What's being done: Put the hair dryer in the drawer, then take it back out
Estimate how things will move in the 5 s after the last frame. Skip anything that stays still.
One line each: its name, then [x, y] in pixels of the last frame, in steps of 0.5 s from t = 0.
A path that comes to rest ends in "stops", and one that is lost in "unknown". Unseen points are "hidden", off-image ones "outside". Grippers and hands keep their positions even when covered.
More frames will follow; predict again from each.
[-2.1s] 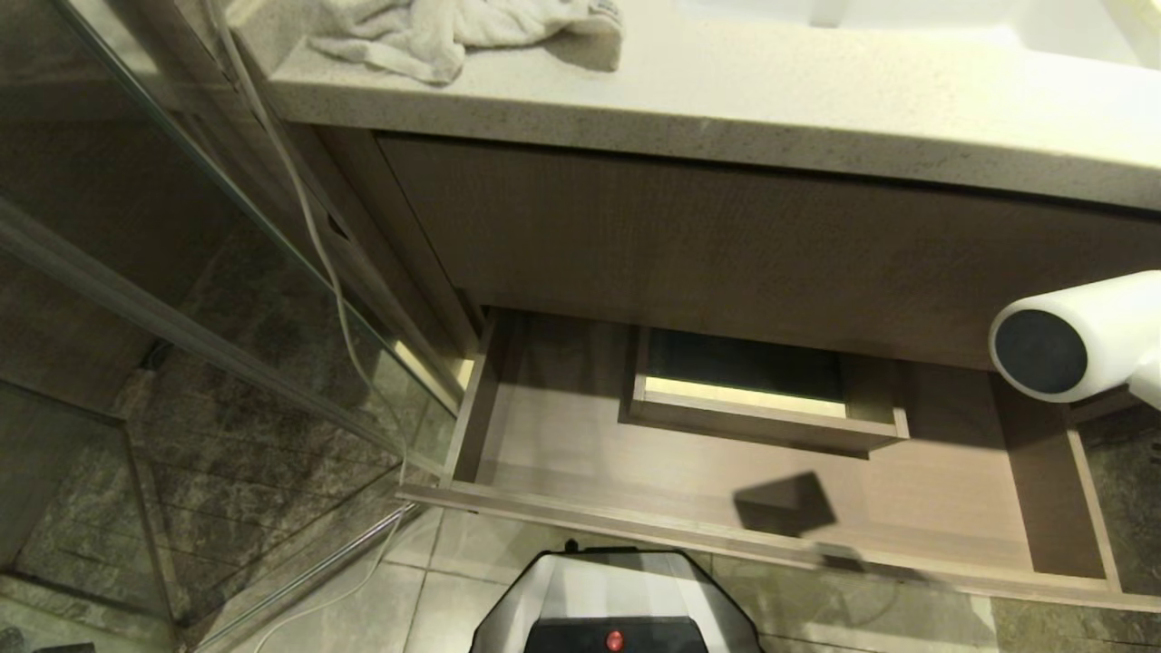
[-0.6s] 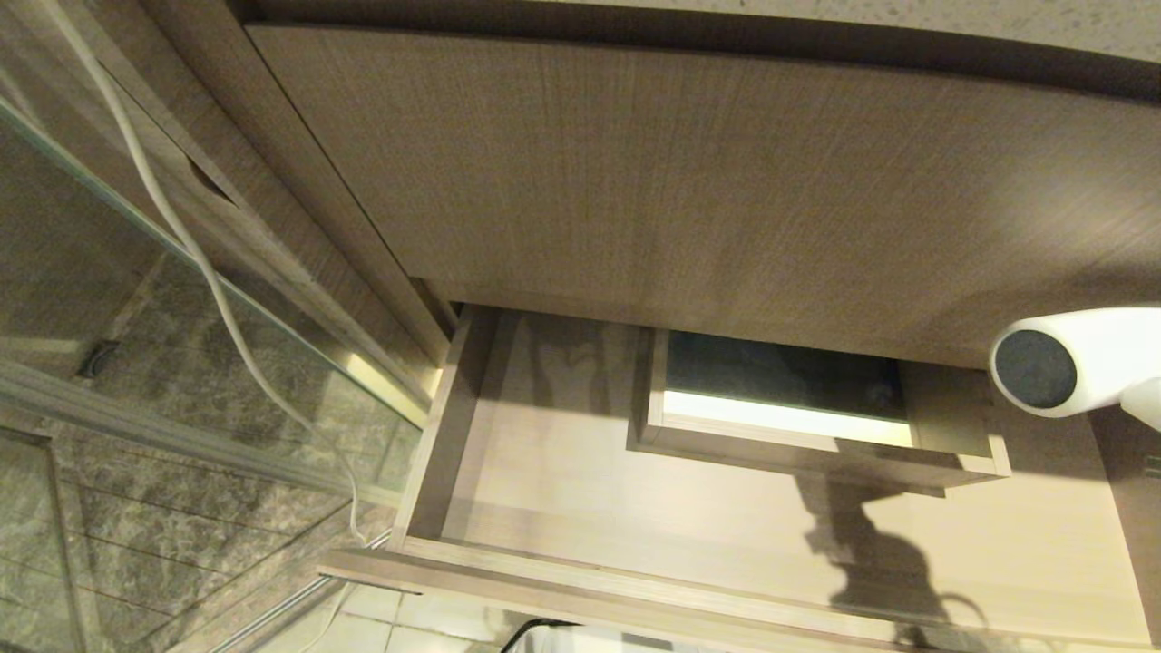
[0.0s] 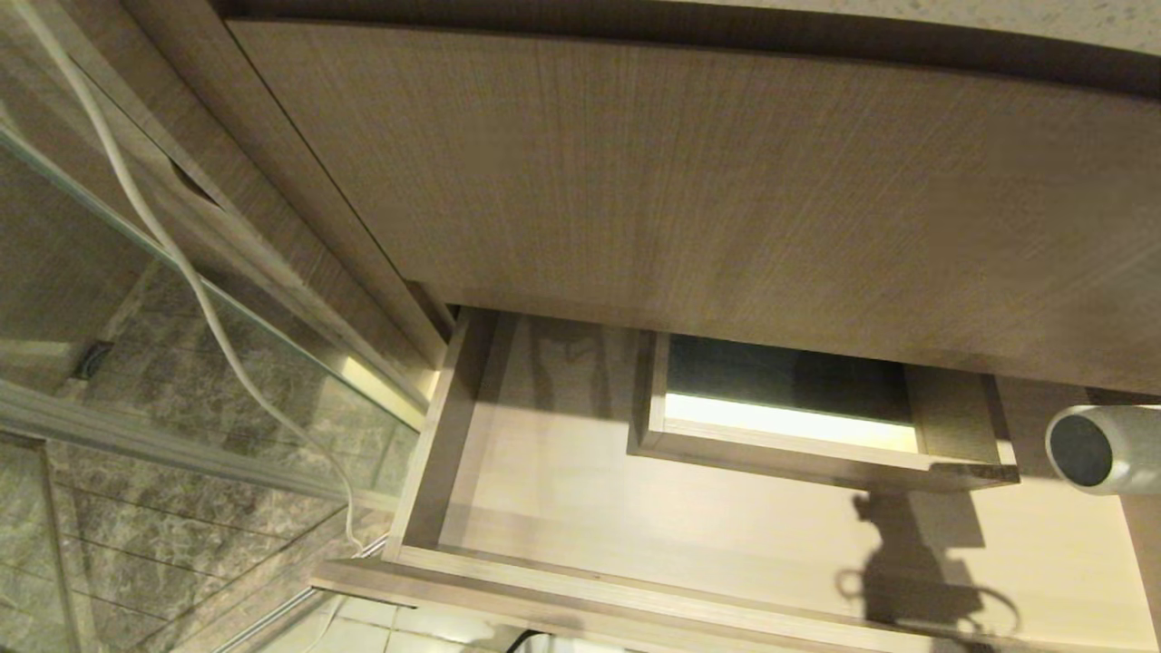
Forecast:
white hair dryer: [1121, 452] [1137, 470] [1130, 473] [1127, 471] [1128, 486] [1133, 492] [1135, 491] [1132, 490] [1136, 492] [1120, 454] [1080, 439]
light wooden drawer: [762, 499] [762, 499] [762, 499] [762, 499] [762, 499] [762, 499] [760, 498] [749, 495] [700, 475] stops

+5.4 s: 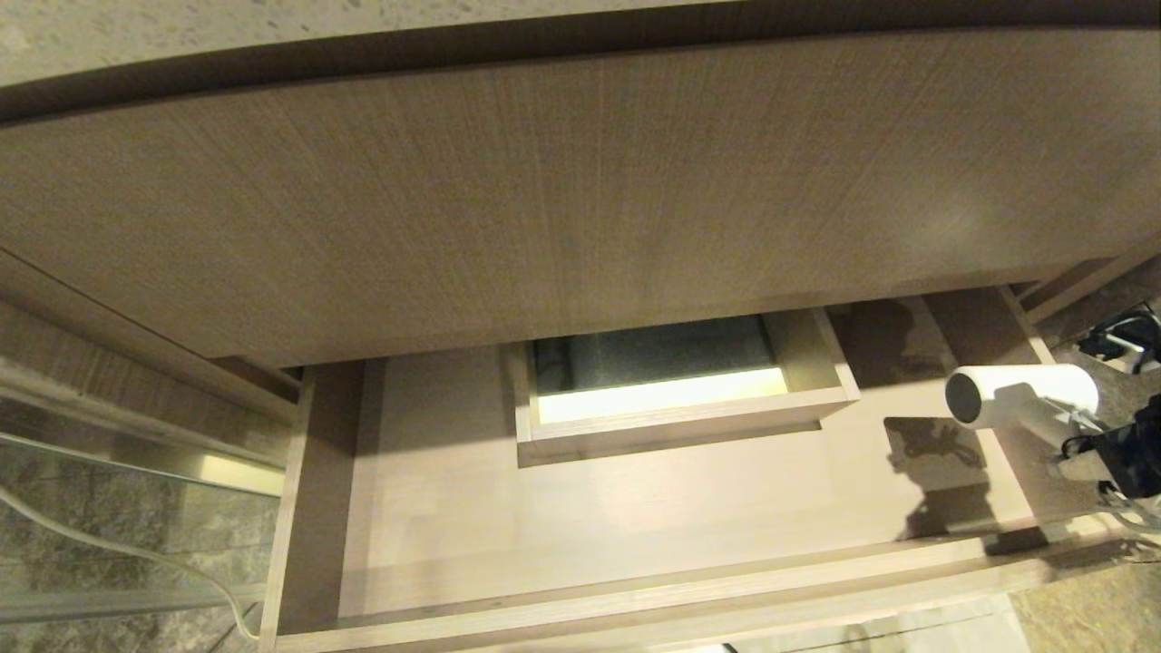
white hair dryer: [1048, 426] [1016, 426] [983, 426] [951, 426] [945, 423] [945, 423] [945, 423] [940, 411] [915, 354] hidden hidden
light wooden drawer: [695, 477] [695, 477] [695, 477] [695, 477] [695, 477] [695, 477] [695, 477] [691, 468] [673, 421] [656, 368] [653, 357]
robot's right gripper: [1117, 459] [1050, 425] [1005, 417] [989, 422] [1070, 406] outside outside [1134, 622] [1104, 480] [1066, 344] outside

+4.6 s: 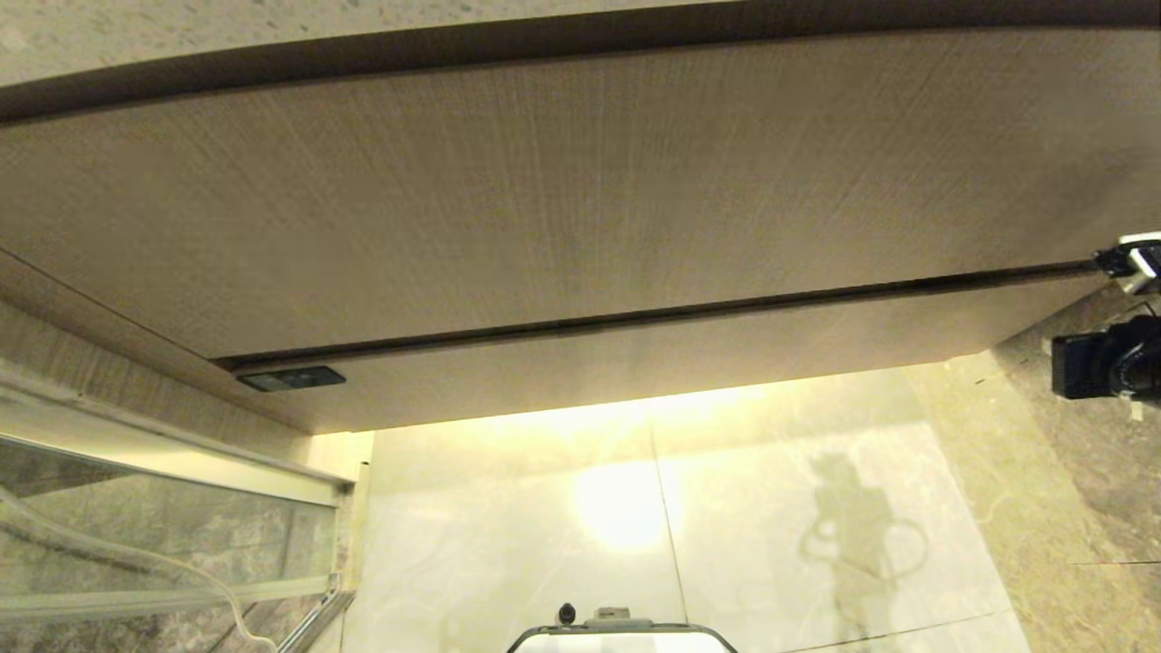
robot's right gripper: [1077, 347] outside outside outside outside outside outside [1143, 510] [916, 475] [816, 439] [805, 421]

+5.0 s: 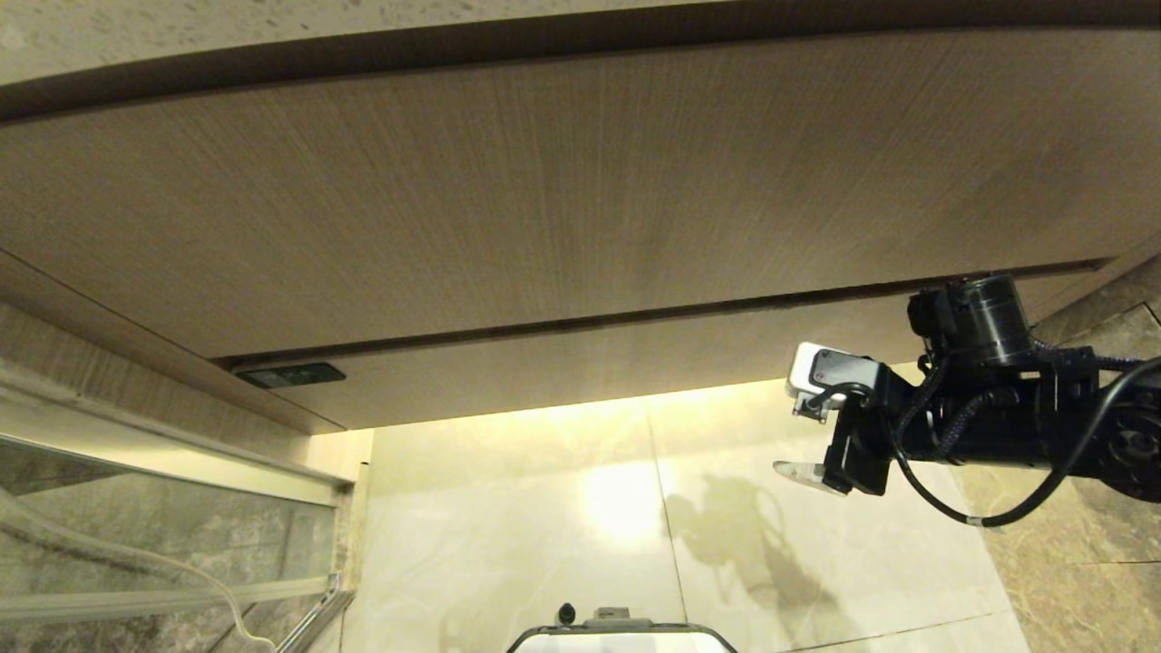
light wooden drawer: [653, 357] [653, 357] [653, 357] [653, 357] [653, 357] [653, 357] [653, 357] [653, 357] [654, 360] [658, 379] [665, 405]
robot's right gripper: [805, 421] [813, 395] [812, 393] [804, 387] [792, 384] [785, 369] [776, 355] [767, 341] [781, 377] [815, 415] [827, 423]

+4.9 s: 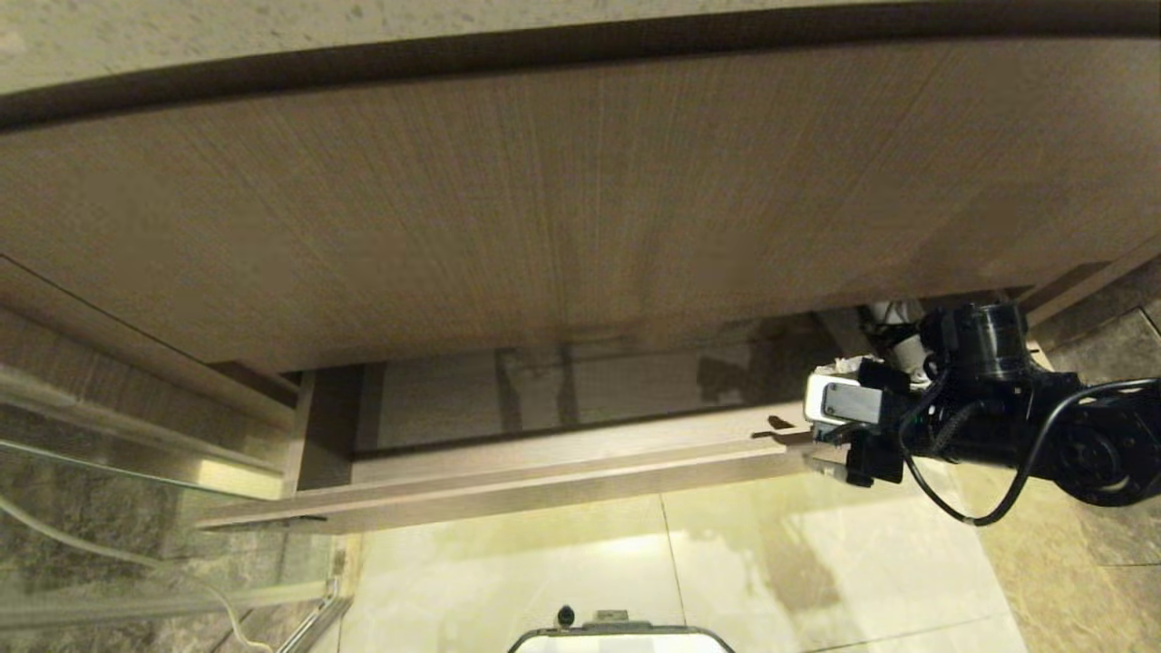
white hair dryer: [896, 326] [898, 320] [898, 319] [902, 328] [908, 342] [918, 363] [930, 386] [936, 399] stops
light wooden drawer: [666, 408] [664, 398] [664, 398] [667, 408] [673, 422] [680, 442] [690, 465] [695, 477] stops
robot's right gripper: [827, 425] [845, 418] [880, 413] [910, 412] [1024, 418] [1139, 549] [1081, 529] [1047, 485] [1019, 423] [981, 420] [965, 413]

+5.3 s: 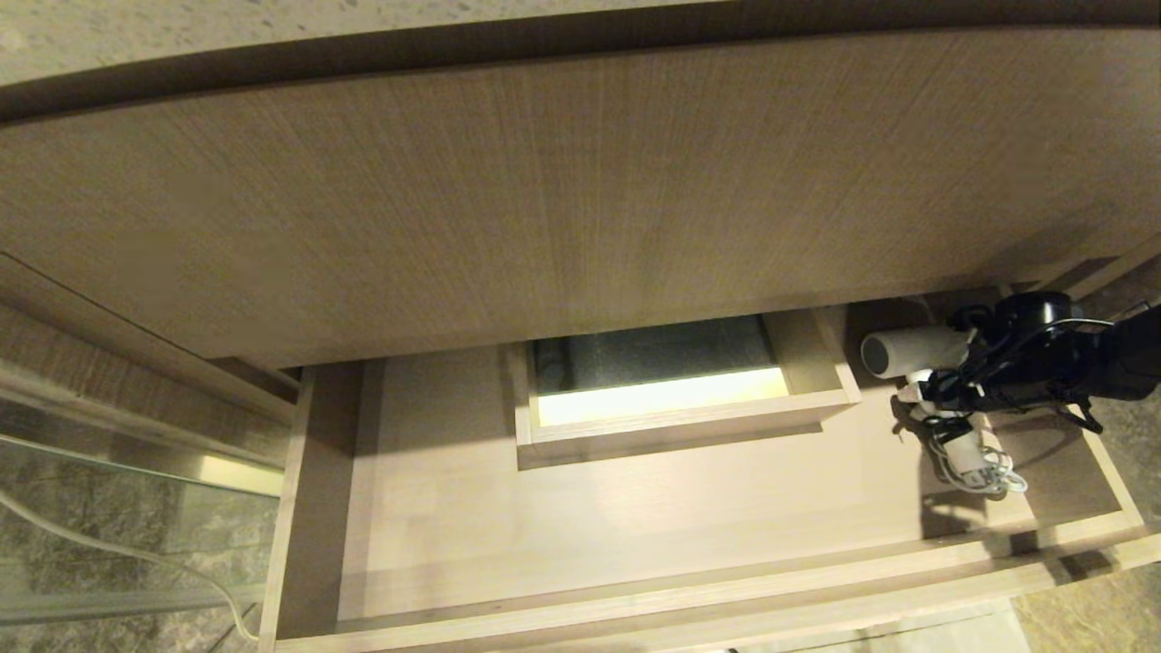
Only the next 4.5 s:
white hair dryer: [936, 399] [945, 398] [966, 394] [991, 395] [1026, 384] [1070, 358] [1106, 346] [1135, 345] hidden hidden
robot's right gripper: [956, 406] [953, 408] [970, 399] [989, 398] [1030, 390] [1093, 382] [1153, 411] outside outside outside

